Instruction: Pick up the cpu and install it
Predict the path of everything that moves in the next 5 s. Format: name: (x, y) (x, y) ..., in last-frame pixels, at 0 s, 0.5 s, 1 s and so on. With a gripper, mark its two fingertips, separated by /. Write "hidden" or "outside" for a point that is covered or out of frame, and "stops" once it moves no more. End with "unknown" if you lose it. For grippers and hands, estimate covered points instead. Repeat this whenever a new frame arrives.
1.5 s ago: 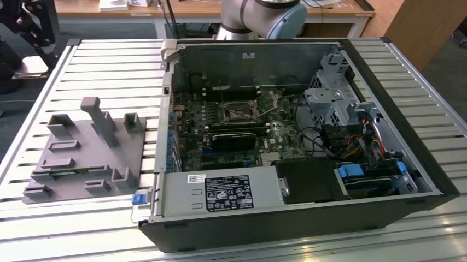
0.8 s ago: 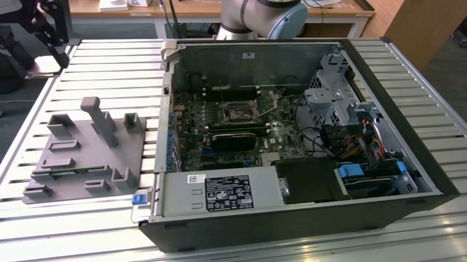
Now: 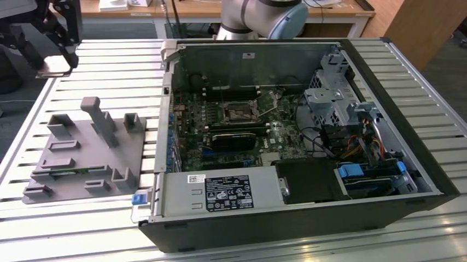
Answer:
silver square CPU: (55, 66) (63, 66) (71, 65) (77, 65) (84, 65) (91, 65) (97, 65) (104, 65) (111, 64) (118, 62) (126, 60)
gripper: (77, 77)/(47, 79) (84, 77)/(54, 78) (91, 76)/(61, 78) (97, 76)/(68, 78) (104, 76)/(75, 77) (111, 75)/(82, 77) (117, 75)/(88, 77) (124, 74)/(95, 76) (130, 74)/(101, 75) (136, 73)/(108, 74) (144, 71)/(116, 73)

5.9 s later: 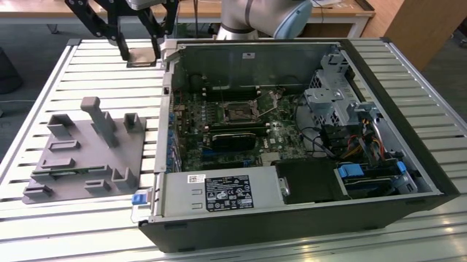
silver square CPU: (142, 57) (149, 54) (156, 52) (163, 49) (170, 48) (176, 47) (183, 47) (188, 47) (193, 47) (197, 47) (201, 47)
gripper: (158, 66)/(131, 68) (164, 63)/(137, 65) (170, 61)/(144, 62) (177, 58)/(151, 60) (184, 56)/(158, 58) (193, 56)/(168, 57) (198, 56)/(173, 57) (202, 56)/(177, 57) (206, 56)/(181, 57) (209, 56)/(184, 57) (212, 55)/(188, 57)

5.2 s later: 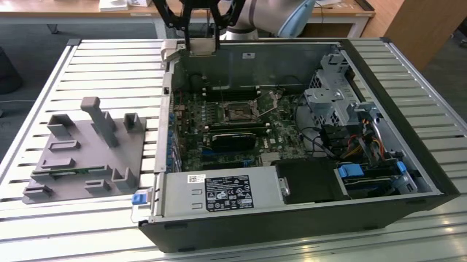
silver square CPU: (203, 47) (212, 47) (221, 47) (228, 46) (235, 46) (241, 46) (248, 45) stops
gripper: (215, 55)/(191, 56) (225, 54)/(201, 55) (234, 53)/(211, 55) (243, 53)/(220, 54) (251, 52)/(229, 53) (256, 52)/(234, 53) (259, 52)/(237, 53) (260, 53)/(237, 53) stops

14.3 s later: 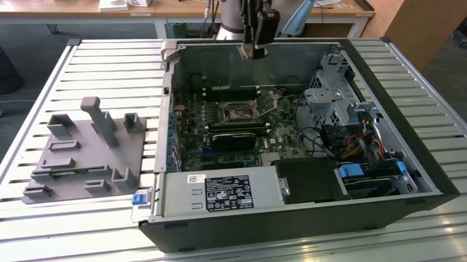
silver square CPU: (252, 51) (253, 51) (253, 51) (253, 52) (253, 53) (252, 55) (252, 57) (252, 59) (251, 62) (251, 64) (250, 67)
gripper: (257, 65)/(250, 52) (256, 66)/(251, 52) (255, 66)/(251, 53) (255, 67)/(252, 53) (254, 67)/(253, 54) (253, 68)/(253, 54) (252, 71)/(253, 58) (252, 74)/(252, 60) (251, 77)/(251, 63) (251, 80)/(250, 66) (251, 82)/(249, 68)

